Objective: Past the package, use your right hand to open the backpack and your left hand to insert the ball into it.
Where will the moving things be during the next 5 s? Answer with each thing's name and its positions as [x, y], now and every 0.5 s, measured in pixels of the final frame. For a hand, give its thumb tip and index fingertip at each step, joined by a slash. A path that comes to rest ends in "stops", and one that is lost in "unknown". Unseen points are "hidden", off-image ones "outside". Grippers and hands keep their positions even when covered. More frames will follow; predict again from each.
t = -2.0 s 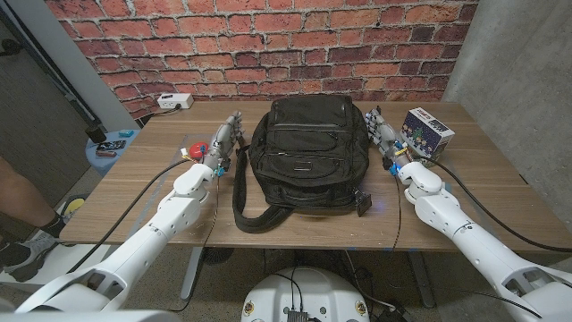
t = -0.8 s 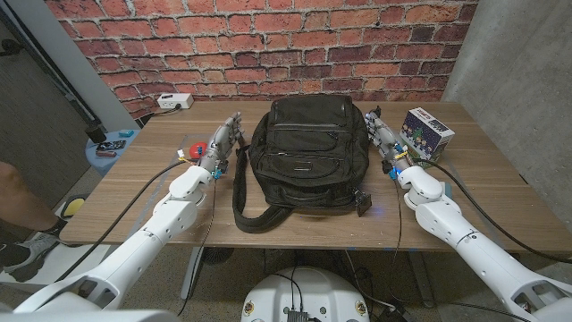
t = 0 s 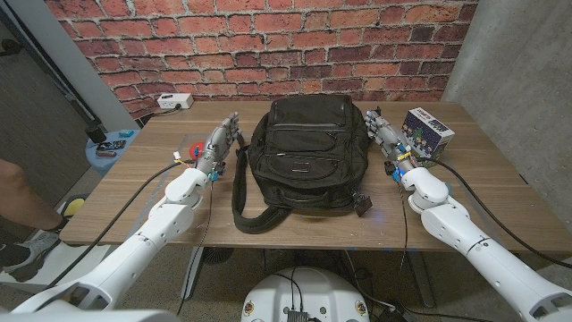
left robot hand: [240, 131]/[237, 114] [240, 131]/[237, 112] [241, 130]/[238, 112] [241, 130]/[240, 112] [240, 131]/[239, 113] [238, 131]/[236, 113] [238, 131]/[234, 113] [236, 131]/[234, 113] [233, 131]/[230, 113] [229, 132]/[227, 113] [227, 132]/[224, 113]
right robot hand: [369, 131]/[367, 113] [367, 132]/[366, 113] [371, 132]/[371, 112] [377, 131]/[381, 112] [379, 131]/[382, 113] [378, 131]/[381, 112] [375, 132]/[377, 113] [371, 134]/[374, 115] [364, 135]/[367, 119] [357, 137]/[361, 124] [349, 143]/[355, 129]

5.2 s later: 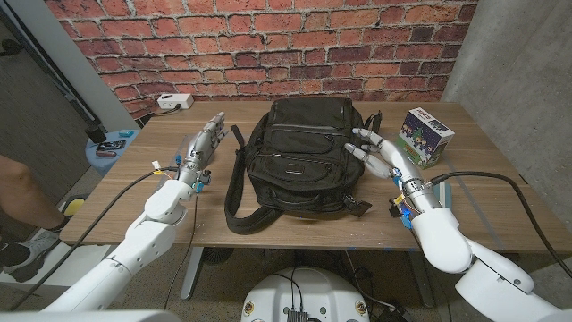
right robot hand: [346, 146]/[353, 131] [341, 153]/[349, 136] [336, 160]/[345, 140] [331, 167]/[340, 144] [326, 174]/[335, 148] [323, 179]/[330, 152] [323, 184]/[327, 158] [325, 188]/[328, 162] [327, 190]/[328, 166] stops

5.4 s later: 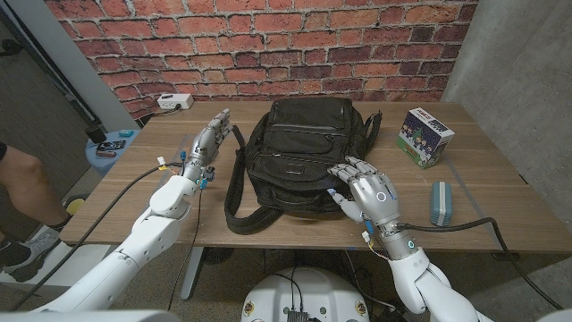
left robot hand: [231, 129]/[228, 110] [230, 131]/[228, 113] [230, 134]/[228, 116] [229, 137]/[227, 118] [228, 139]/[225, 120] [226, 139]/[224, 122] [224, 139]/[221, 123] [219, 138]/[218, 125] [215, 137]/[215, 128] [212, 136]/[211, 129] [209, 137]/[206, 128]
right robot hand: [328, 190]/[328, 170] [328, 188]/[327, 173] [328, 186]/[326, 174] [328, 182]/[326, 173] [327, 177]/[325, 170] [326, 172]/[324, 164] [325, 166]/[323, 159] [324, 161]/[321, 154] [322, 155]/[320, 149] [321, 151]/[318, 145] [320, 147]/[316, 141]

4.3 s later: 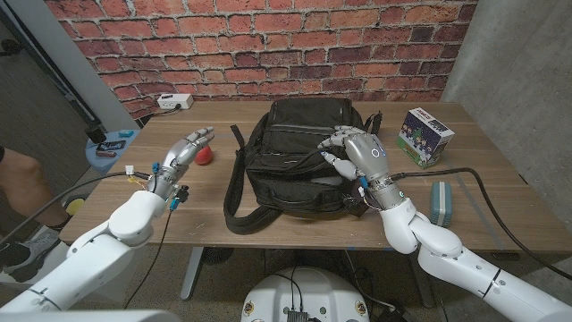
left robot hand: [213, 136]/[213, 129] [210, 137]/[207, 128] [208, 137]/[205, 128] [207, 138]/[204, 127] [206, 139]/[202, 127] [203, 139]/[199, 126] [200, 140]/[197, 127] [202, 143]/[199, 130] [203, 145]/[200, 131] [202, 145]/[200, 130] [198, 144]/[197, 128]
right robot hand: [322, 152]/[319, 146] [320, 149]/[317, 143] [318, 143]/[315, 137] [317, 136]/[314, 131] [315, 130]/[312, 124] [315, 124]/[312, 118] [316, 116]/[313, 111] [316, 110]/[314, 105] [317, 106]/[315, 100] [317, 102]/[316, 96] [316, 98]/[316, 93]

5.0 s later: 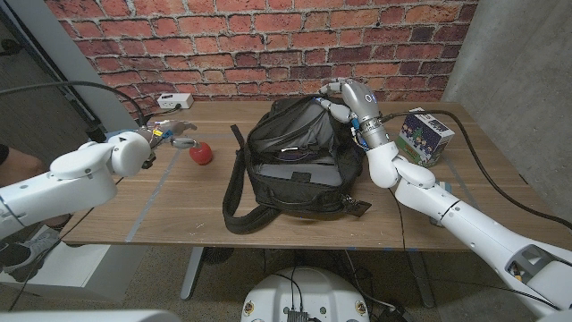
left robot hand: [198, 144]/[197, 128] [196, 145]/[196, 127] [194, 144]/[195, 126] [193, 145]/[194, 128] [193, 146]/[193, 129] [192, 146]/[191, 129] [196, 149]/[192, 132] [199, 150]/[194, 134] [201, 152]/[195, 136] [202, 156]/[196, 138] [202, 159]/[198, 140]
right robot hand: [316, 98]/[316, 93] [317, 93]/[319, 87] [319, 89]/[320, 83] [319, 89]/[321, 83] [320, 89]/[323, 83] [320, 90]/[324, 84] [322, 92]/[325, 86] [324, 93]/[327, 87] stops

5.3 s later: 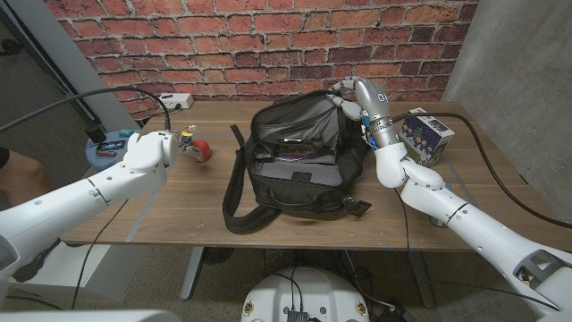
red ball: [199, 150] [199, 150] [199, 149] [199, 147] [198, 146] [198, 146] [198, 147] [199, 147] [201, 146] [203, 143] [206, 140]
left robot hand: [202, 159]/[198, 140] [199, 156]/[197, 139] [200, 153]/[197, 137] [202, 150]/[197, 134] [203, 147]/[197, 132] [206, 148]/[198, 132] [207, 149]/[199, 133] [209, 150]/[201, 134] [211, 148]/[204, 132] [214, 145]/[206, 129] [216, 143]/[208, 127]

